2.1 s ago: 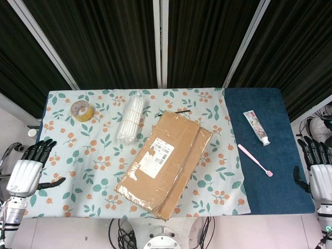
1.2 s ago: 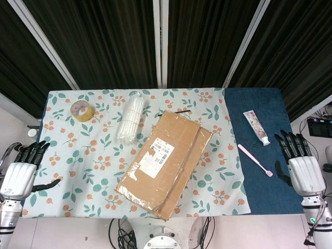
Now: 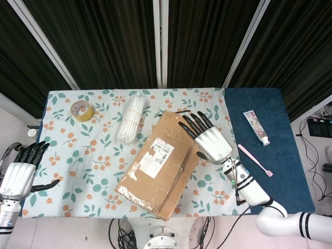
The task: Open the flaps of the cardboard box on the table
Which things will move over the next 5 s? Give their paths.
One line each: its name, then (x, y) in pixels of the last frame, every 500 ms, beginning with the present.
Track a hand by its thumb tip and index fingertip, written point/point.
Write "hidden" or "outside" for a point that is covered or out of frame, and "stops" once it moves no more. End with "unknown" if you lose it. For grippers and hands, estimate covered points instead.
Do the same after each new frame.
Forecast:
brown cardboard box: (164, 164) (164, 164) (164, 164) (163, 164) (157, 161) (157, 161) (160, 162) (160, 162) (160, 162) (164, 164) (171, 166)
left robot hand: (59, 180)/(49, 144) (59, 180)/(49, 144) (57, 180)/(46, 143) (53, 177)/(40, 141) (52, 175)/(38, 138) (54, 176)/(40, 138) stops
right robot hand: (197, 153)/(179, 122) (188, 150)/(171, 122) (181, 139)/(163, 113) (161, 125)/(141, 102) (136, 118)/(116, 93) (132, 128)/(113, 107) (141, 146)/(127, 137) (143, 157)/(137, 155) (141, 160)/(136, 158) (145, 160)/(139, 158) (151, 160)/(145, 157)

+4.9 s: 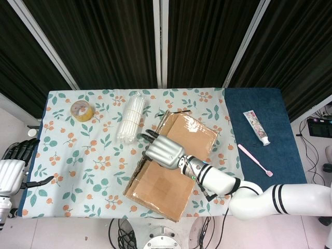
brown cardboard box: (171, 165) (174, 166) (174, 167) (176, 167) (183, 170) (177, 168) (177, 168) (177, 168) (177, 168) (177, 165) (179, 161)
left robot hand: (53, 177)/(40, 140) (57, 177)/(44, 140) (61, 176)/(50, 139) (62, 178)/(51, 140) (70, 177)/(60, 139) (103, 173)/(103, 133) (157, 170)/(177, 141) (173, 162)/(194, 139) (179, 149)/(201, 122) (193, 121)/(213, 88) (201, 106)/(221, 78)
right robot hand: (149, 160)/(144, 157) (157, 161)/(151, 157) (172, 167)/(167, 163) (198, 180)/(191, 177) (246, 187)/(238, 177) (293, 161)/(289, 120) outside outside outside outside outside

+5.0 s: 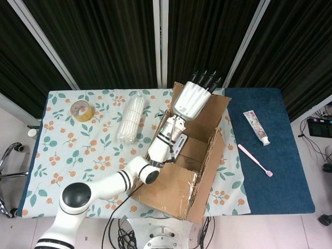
brown cardboard box: (179, 161) (177, 165) (177, 165) (177, 165) (177, 165) (177, 167) stops
left robot hand: (201, 106)/(221, 78) (199, 105)/(217, 72) (193, 117)/(204, 82) (190, 150)/(190, 130) (185, 169)/(181, 157) (183, 179)/(175, 167) (187, 176)/(174, 166) (181, 178)/(166, 166) (175, 182)/(158, 170) (171, 181)/(153, 176) (165, 190)/(145, 186)

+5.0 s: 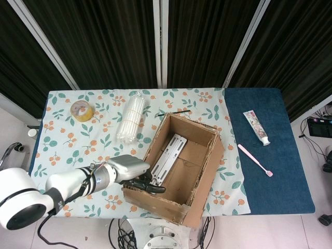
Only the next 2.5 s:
brown cardboard box: (176, 169) (175, 169) (174, 171) (172, 175) stops
left robot hand: (165, 190)/(145, 186) (155, 198)/(136, 193) (149, 198)/(130, 194) (132, 169)/(122, 155) (93, 152)/(88, 119) (69, 174)/(58, 140)
right robot hand: outside outside outside outside (313, 173)/(310, 134) (307, 182)/(305, 151)

